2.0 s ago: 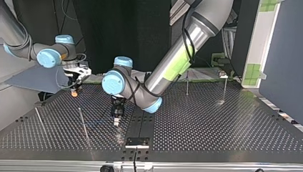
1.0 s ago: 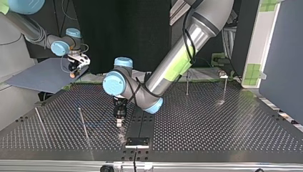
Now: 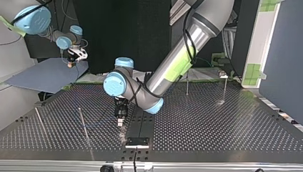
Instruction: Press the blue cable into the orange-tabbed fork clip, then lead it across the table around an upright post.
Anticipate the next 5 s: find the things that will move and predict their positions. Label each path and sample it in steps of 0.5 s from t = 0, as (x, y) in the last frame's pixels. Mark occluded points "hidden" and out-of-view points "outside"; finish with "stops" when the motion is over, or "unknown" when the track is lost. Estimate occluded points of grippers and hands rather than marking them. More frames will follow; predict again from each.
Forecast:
blue cable: (114, 118) (114, 119) (113, 119) (114, 118) (115, 117) (116, 116) (118, 116) (119, 115) (121, 114) stops
robot's left gripper: (121, 122) (122, 120) (117, 118) (120, 117) (124, 114) (126, 113) (122, 107) (109, 106) (91, 103) (87, 100) (89, 104)

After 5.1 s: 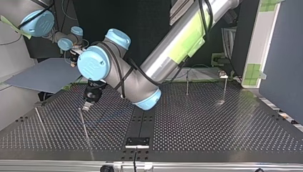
robot's left gripper: (88, 105) (90, 104) (94, 105) (96, 106) (97, 106) (99, 106) (100, 103) (102, 108) (101, 108) (107, 106) (114, 99)

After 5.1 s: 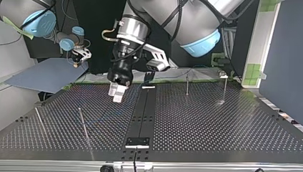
robot's left gripper: (115, 98) (122, 88) (133, 78) (142, 67) (151, 57) (160, 52) (170, 44) stops

